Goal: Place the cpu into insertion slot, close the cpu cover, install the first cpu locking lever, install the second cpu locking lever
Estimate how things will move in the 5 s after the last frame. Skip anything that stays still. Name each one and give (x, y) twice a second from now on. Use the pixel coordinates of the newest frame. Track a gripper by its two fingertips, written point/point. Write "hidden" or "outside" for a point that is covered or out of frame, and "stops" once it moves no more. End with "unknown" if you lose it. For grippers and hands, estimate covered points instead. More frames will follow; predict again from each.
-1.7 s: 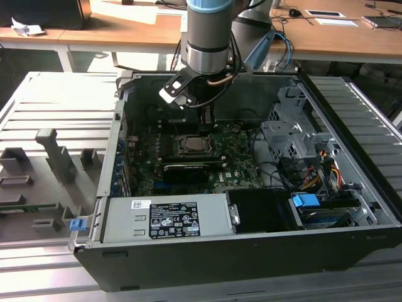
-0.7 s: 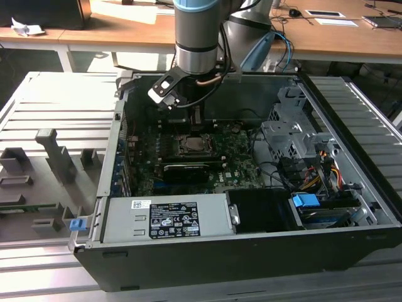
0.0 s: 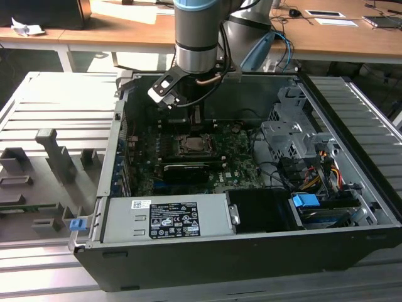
gripper: (194, 138)/(194, 138) (195, 137)/(195, 136) (195, 135)/(195, 134) (195, 133)/(195, 132) (195, 131)/(195, 131) (195, 129)/(195, 129) (195, 127)/(195, 127) (195, 126)/(195, 126) stops

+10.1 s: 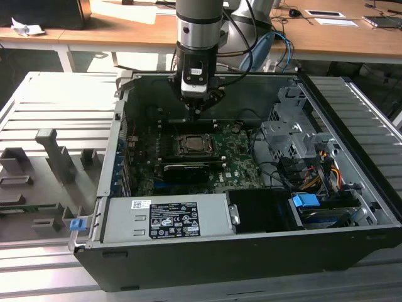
gripper: (194, 123)/(194, 123) (194, 123)/(193, 123) (193, 123)/(193, 123) (193, 123)/(193, 123) (192, 123)/(192, 123) (192, 123)/(192, 123) (192, 123)/(192, 123) (187, 123)/(187, 123) (181, 124)/(181, 124) (174, 125)/(174, 125) (170, 126)/(169, 126)

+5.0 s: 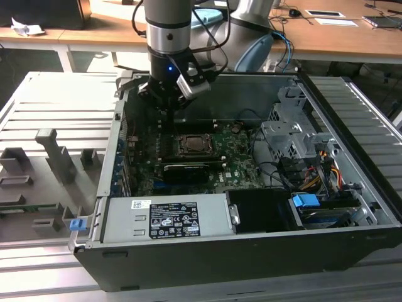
metal cpu locking lever: (176, 129) (176, 129) (176, 129) (176, 129) (176, 129) (176, 129) (176, 128) (177, 127) (184, 128) (192, 130) (192, 130)
gripper: (170, 126)/(169, 126) (165, 127)/(165, 127) (165, 127)/(164, 127) (164, 124)/(164, 124) (164, 122)/(164, 122) (166, 122)/(166, 122) (169, 121)/(169, 121) (171, 121)/(171, 121) (177, 122)/(177, 122) (187, 121)/(187, 121) (189, 122)/(189, 122)

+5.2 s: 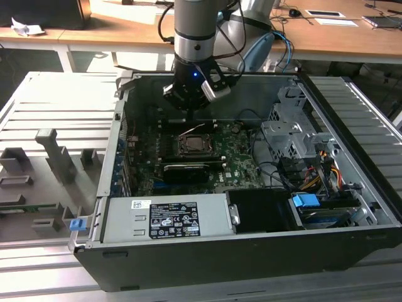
gripper: (189, 123)/(189, 123) (190, 127)/(190, 127) (194, 128)/(194, 128) (196, 129)/(196, 129) (198, 130)/(197, 130) (199, 131)/(199, 131) (199, 133)/(199, 133) stops

